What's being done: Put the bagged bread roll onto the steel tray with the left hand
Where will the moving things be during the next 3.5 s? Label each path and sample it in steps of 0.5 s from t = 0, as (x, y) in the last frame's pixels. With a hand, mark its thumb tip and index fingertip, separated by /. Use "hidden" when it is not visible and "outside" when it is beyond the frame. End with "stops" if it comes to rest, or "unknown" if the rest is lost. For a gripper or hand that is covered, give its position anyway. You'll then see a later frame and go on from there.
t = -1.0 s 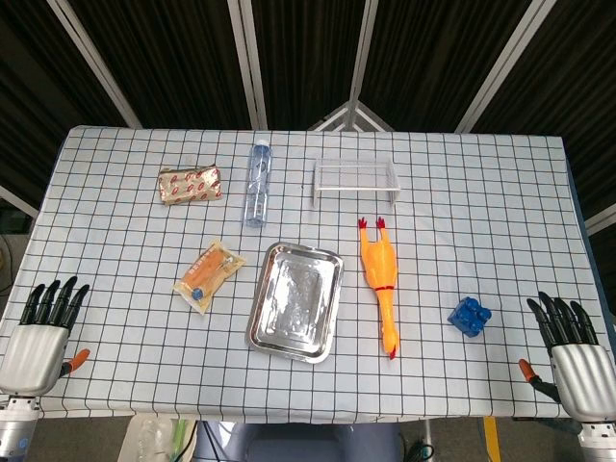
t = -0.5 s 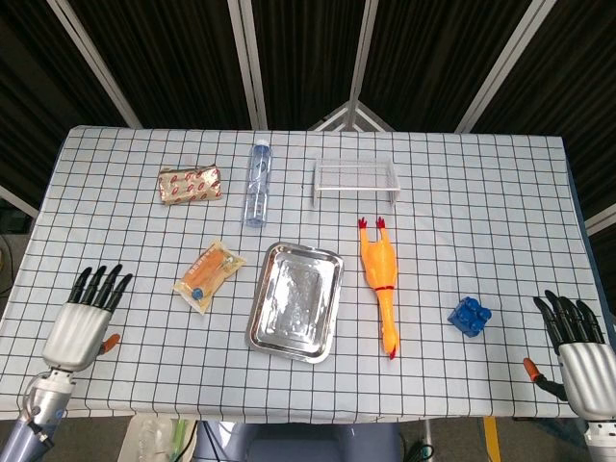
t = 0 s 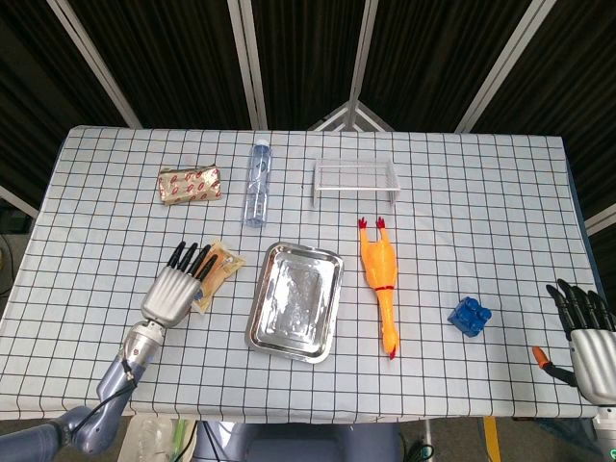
bagged bread roll: (209, 276) (207, 275) (210, 282) (212, 298) (242, 292) (300, 294) (310, 292) (310, 292)
left robot hand: (200, 294)/(216, 256) (207, 286)/(223, 253) (210, 289)/(227, 258) (209, 305)/(228, 275) (237, 298)/(257, 271) (295, 304)/(321, 269) (260, 319)/(295, 273) (217, 326)/(247, 275)
right robot hand: (535, 347)/(548, 286) (546, 345)/(563, 283) (546, 345)/(564, 283) (546, 344)/(563, 282) (544, 345)/(561, 283) (551, 344)/(570, 281) (549, 349)/(567, 286) (546, 353)/(563, 291)

